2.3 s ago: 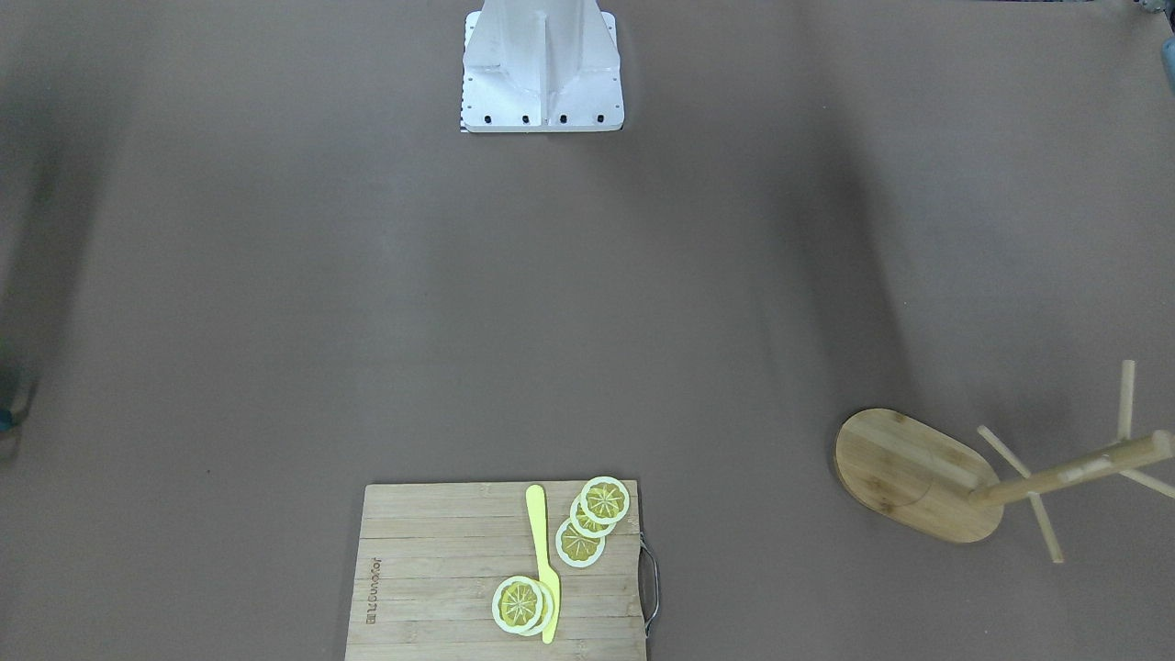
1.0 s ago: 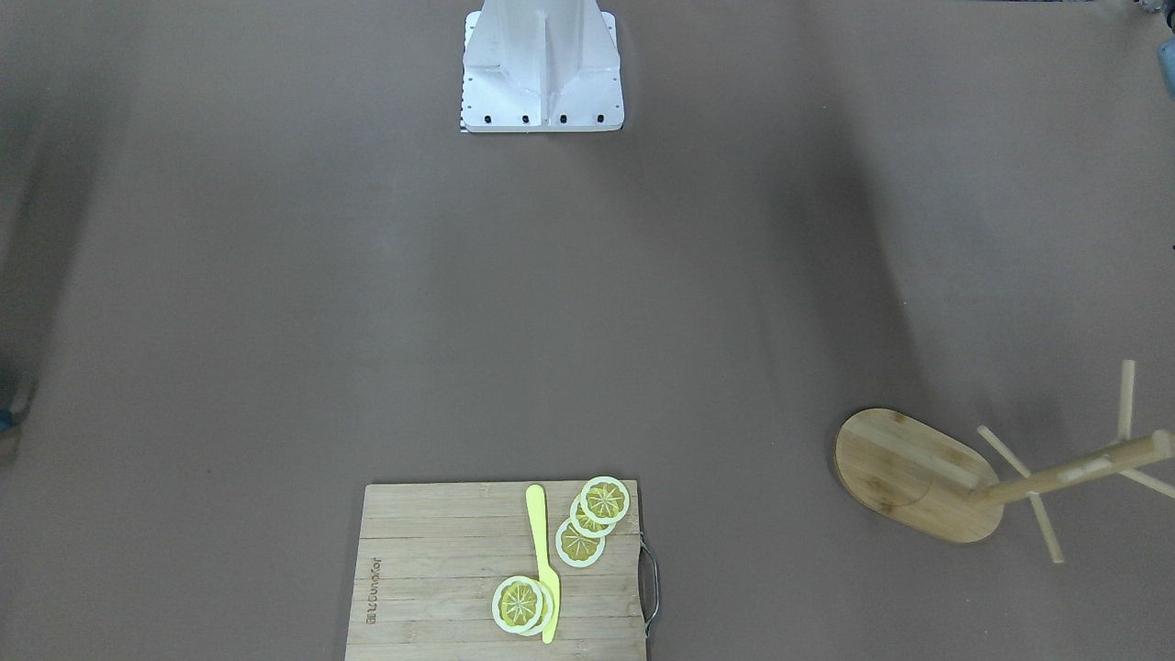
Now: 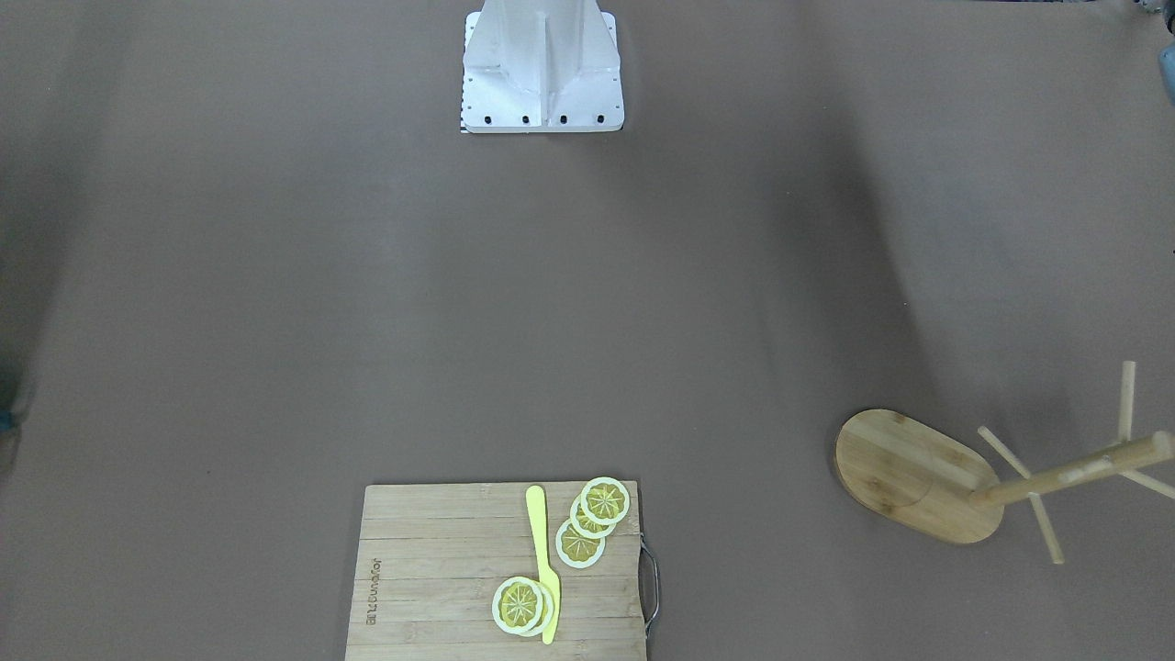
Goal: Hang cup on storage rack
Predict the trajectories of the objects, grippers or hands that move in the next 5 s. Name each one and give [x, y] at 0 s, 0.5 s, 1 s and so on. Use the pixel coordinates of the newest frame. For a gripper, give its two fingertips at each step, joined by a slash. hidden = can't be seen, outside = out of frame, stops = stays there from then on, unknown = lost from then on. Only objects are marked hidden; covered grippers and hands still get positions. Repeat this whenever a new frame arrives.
blue mug: [2, 417] [3, 415] [9, 413] [78, 408] [146, 403] [223, 393] [405, 317] [524, 266] [569, 250] stops
robot's left gripper: outside outside outside outside outside outside outside outside outside/[1173, 257] outside/[1169, 257] outside/[1128, 260]
robot's right gripper: outside outside outside outside outside [158, 386]/[155, 386] [380, 301]/[377, 301] [501, 255]/[498, 255] [538, 242]/[535, 243] [535, 245]/[531, 247] [552, 232]/[512, 250]

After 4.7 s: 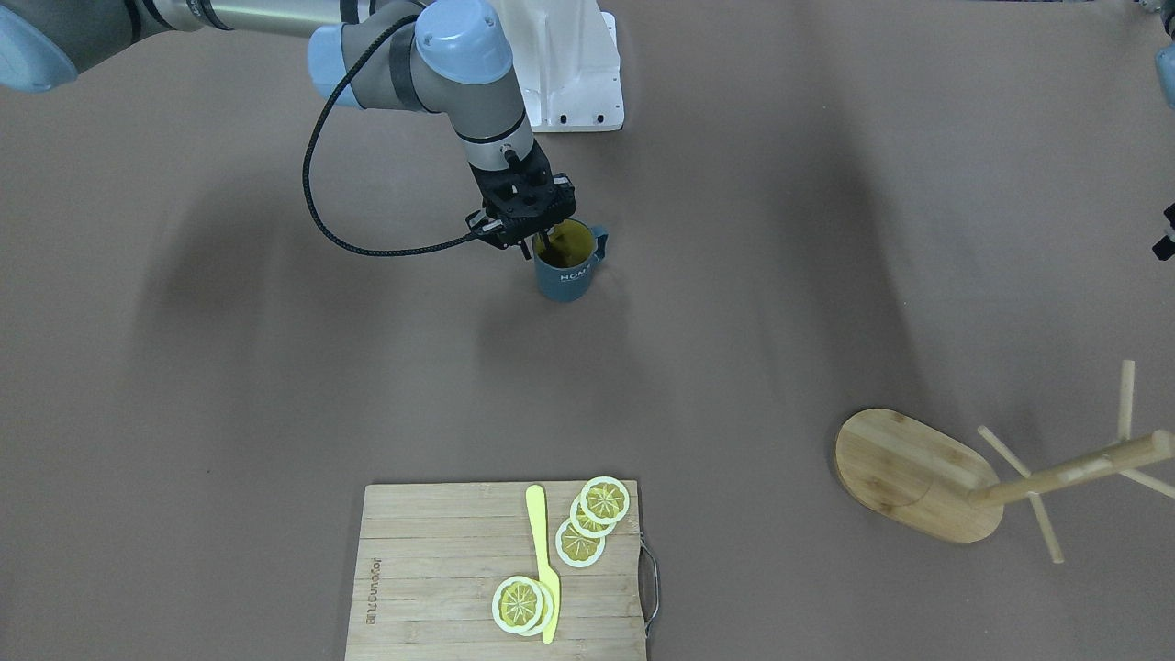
robot's left gripper: outside/[1165, 256] [1161, 285]/[1097, 266] [1031, 314]/[970, 275] [844, 318]/[789, 271] [697, 284]/[651, 235] [652, 260]/[610, 213] [626, 238]/[588, 196] [617, 243]/[582, 202] [615, 249]/[579, 210] [620, 257]/[585, 221] [616, 261]/[585, 229]
robot's right gripper: [538, 243]/[529, 247] [545, 230]/[489, 254] [414, 261]/[344, 288] [205, 309]/[124, 338] outside outside outside stops

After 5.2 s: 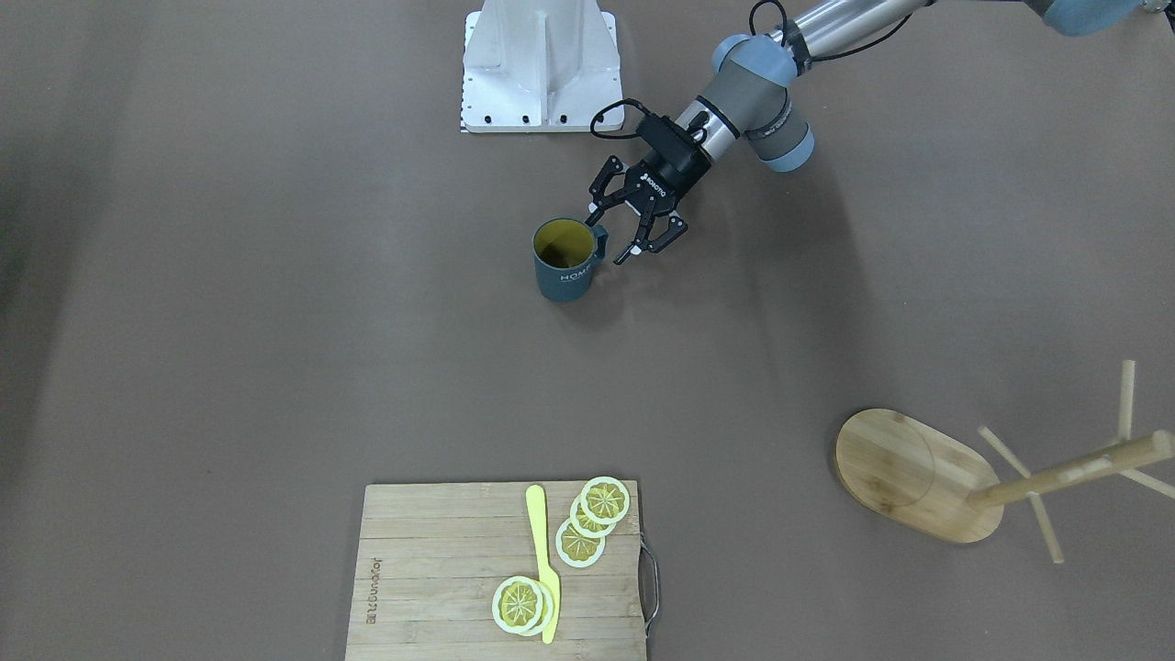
blue mug: [567, 259] [566, 261] [566, 264] [575, 276] [597, 295] [689, 348] [780, 400] [860, 441] [927, 467] [993, 493] [1032, 502]
robot's left gripper: [615, 262]/[585, 231] [610, 262]/[589, 241] [603, 259]/[590, 246] [593, 254]/[583, 245] [618, 279]/[608, 270] [684, 324]/[677, 317] [786, 370]/[789, 367] [899, 421]/[914, 422] [940, 449]/[960, 453] [954, 456]/[975, 461] [1001, 447]/[1024, 453]

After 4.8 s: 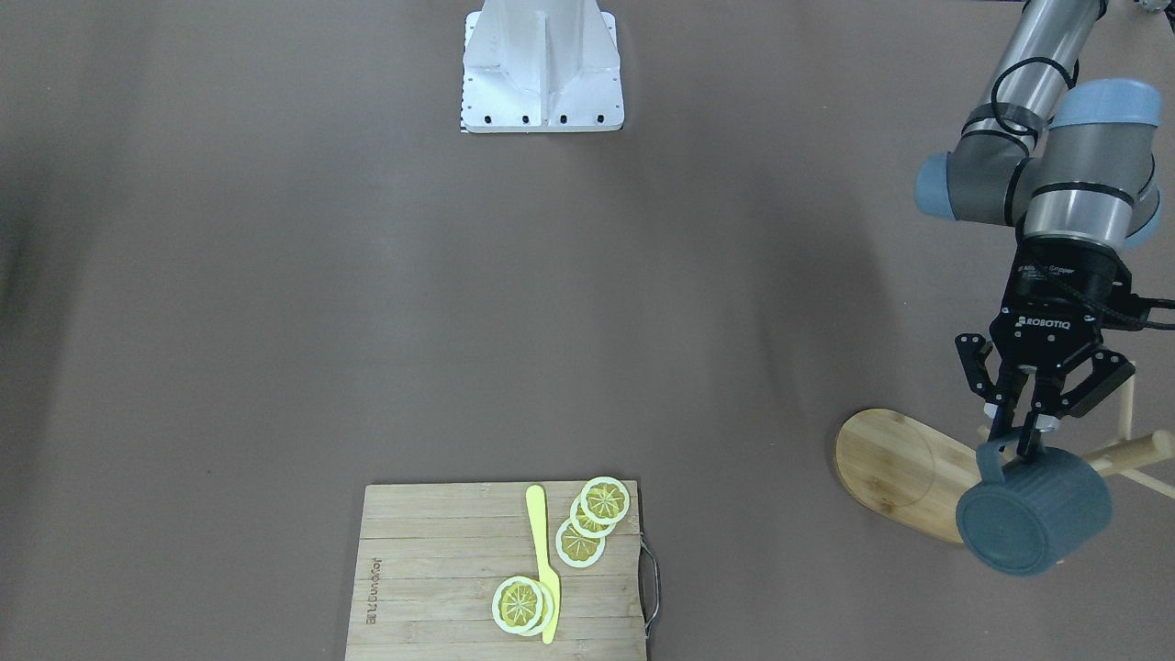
blue mug: [1032, 509] [1033, 493] [1038, 489] [1043, 486] stops
robot's left gripper: [990, 452]/[1013, 458] [1004, 439]/[1026, 446] [1010, 428]/[1032, 434] [1014, 416]/[1036, 423] [983, 389]/[1077, 414] [993, 355]/[1082, 367] [1010, 342]/[1046, 331] [1076, 332]/[1048, 310] outside/[1143, 327] outside outside

